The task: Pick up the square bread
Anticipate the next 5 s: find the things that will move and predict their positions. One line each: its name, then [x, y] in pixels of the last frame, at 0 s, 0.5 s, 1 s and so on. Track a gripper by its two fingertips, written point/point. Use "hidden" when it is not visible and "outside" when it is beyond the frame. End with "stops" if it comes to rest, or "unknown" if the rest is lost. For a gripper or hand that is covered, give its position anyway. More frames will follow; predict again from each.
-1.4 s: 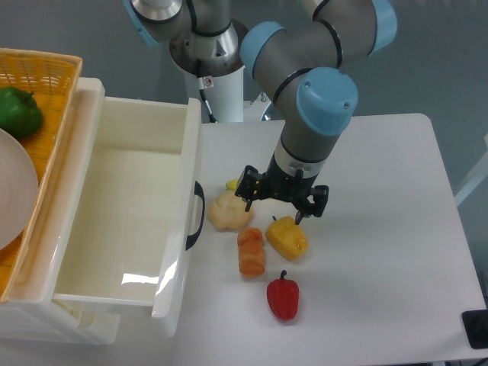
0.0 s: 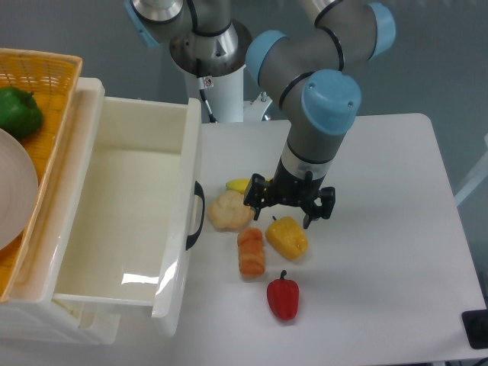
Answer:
orange-brown oblong bread: [251, 252] [251, 252] [251, 252] [251, 252] [251, 252] [251, 252] [250, 253] [253, 256] [259, 254] [264, 238] [270, 223]
gripper: [303, 224]/[257, 217] [291, 231]/[248, 224] [284, 244]/[242, 236] [273, 255]/[233, 246] [268, 257]/[229, 248] [266, 259]/[227, 250] [261, 259]/[237, 254] [252, 260]/[251, 260] [258, 260]/[258, 260] [264, 242]/[264, 242] [273, 227]/[273, 227]

